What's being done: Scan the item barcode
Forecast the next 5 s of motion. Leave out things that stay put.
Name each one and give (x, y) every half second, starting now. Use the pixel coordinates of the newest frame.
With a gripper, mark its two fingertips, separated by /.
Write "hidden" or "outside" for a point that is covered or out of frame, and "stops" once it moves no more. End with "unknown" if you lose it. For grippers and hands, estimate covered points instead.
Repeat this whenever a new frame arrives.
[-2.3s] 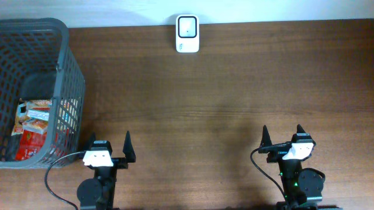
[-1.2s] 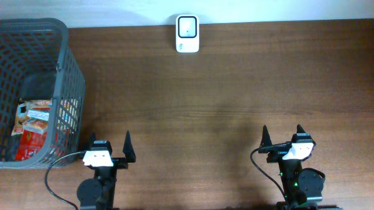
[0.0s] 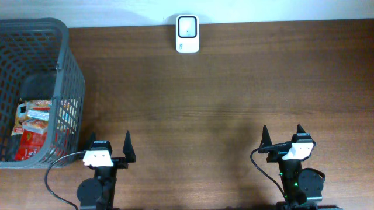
teal tissue pack: (38, 115) (38, 115) (38, 115) (38, 115) (38, 115) hidden (38, 115) (38, 115) (38, 115) (39, 114) (28, 71)
robot's left gripper: (95, 133)/(127, 132) (95, 133)/(127, 132) (90, 134)/(122, 132) (85, 130)/(129, 139) (72, 94)/(119, 106) outside/(39, 32) outside outside/(18, 91) (28, 117)/(43, 102) (38, 120)/(49, 109) (9, 78)/(9, 78)

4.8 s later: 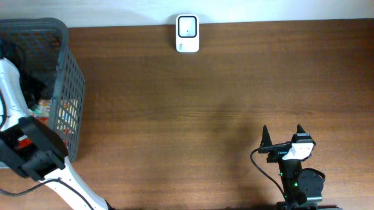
teal tissue pack: (41, 108) (51, 46) (182, 69) hidden hidden (168, 80) stops
orange tissue pack: (36, 126) (36, 126) (36, 126) (36, 126) (36, 126) (36, 126) (36, 126) (31, 118) (55, 67) (98, 45) (137, 61)
robot's left gripper: (37, 109)/(37, 109) (52, 26)/(52, 25) (179, 62)/(180, 62) (174, 77)/(193, 79) (115, 42)/(138, 36) outside/(11, 78) (21, 130)/(36, 113) (41, 131)/(46, 126) (33, 62)/(36, 57) (131, 37)/(135, 36) (197, 79)/(201, 80)

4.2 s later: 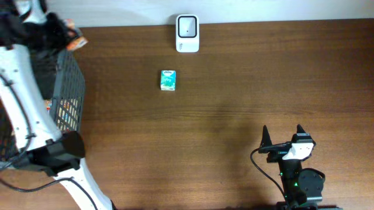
orange tissue pack: (74, 36) (114, 52) (153, 67) (193, 83) stops
red snack bag: hidden hidden hidden (34, 143) (35, 143) (35, 142) (36, 142) (43, 99) (49, 57) (141, 53) (209, 78)
robot's left gripper: (72, 40)/(76, 37) (178, 47)/(182, 47) (190, 83)/(206, 84) (137, 38)/(168, 33) outside/(26, 39) (18, 128)/(41, 103) (35, 150)/(52, 125) (45, 146)/(47, 143) outside (168, 36)/(168, 36) (215, 78)/(215, 78)

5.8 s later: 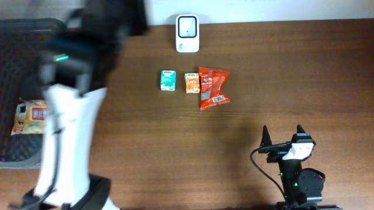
yellow snack bag: (37, 117) (37, 117) (37, 116) (35, 114) (34, 114) (34, 115) (35, 120) (36, 126) (36, 128) (37, 124) (38, 107)
grey plastic basket: (37, 93) (37, 93) (37, 92) (34, 89) (33, 87) (33, 87) (35, 95) (38, 102) stops
robot's left gripper: (111, 7)/(141, 4) outside (35, 100)/(54, 83) (46, 113)/(62, 98) (37, 96)/(42, 92) (16, 76)/(16, 76) (21, 153)/(21, 153) (7, 158)/(7, 158) (24, 124)/(42, 97) (42, 138)/(56, 117) (29, 103)/(29, 103)

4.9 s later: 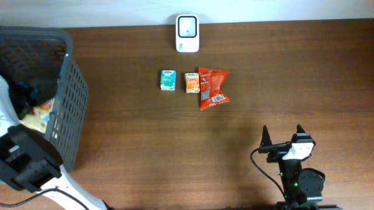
yellow snack bag: (38, 117) (76, 61) (180, 68) (239, 79) (237, 83) stops
robot's left gripper: (38, 116)/(38, 116) (64, 43)/(64, 42) (211, 56)/(211, 56) (240, 76)/(242, 76) (238, 79)/(243, 80) (234, 67)/(249, 67) (153, 39)/(186, 34) (77, 45)/(114, 34) (130, 75)/(146, 74) (116, 82)/(147, 82) (117, 82)/(148, 81)
robot's right gripper: (265, 126)/(296, 126) (265, 126)/(296, 126) (265, 126)/(296, 126) (265, 126)/(296, 126) (265, 126)/(296, 126) (265, 126)/(296, 126) (265, 126)/(296, 126) (265, 126)/(296, 126) (265, 126)/(296, 126) (265, 126)/(296, 126) (248, 132)/(277, 119)

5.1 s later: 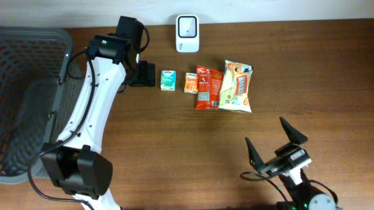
yellow snack bag: (236, 86) (236, 86) (236, 86) (236, 86) (238, 82) (241, 79) (243, 79) (244, 85) (245, 86) (245, 74) (246, 65)
robot's right gripper: (247, 136)/(277, 118) (252, 95)/(282, 78) (222, 87)/(249, 84) (217, 111)/(240, 100) (223, 95)/(248, 88) (233, 95)/(251, 91) (249, 70)/(249, 70) (240, 79)/(268, 79) (228, 104)/(251, 100) (232, 91)/(232, 91) (241, 80)/(241, 80)

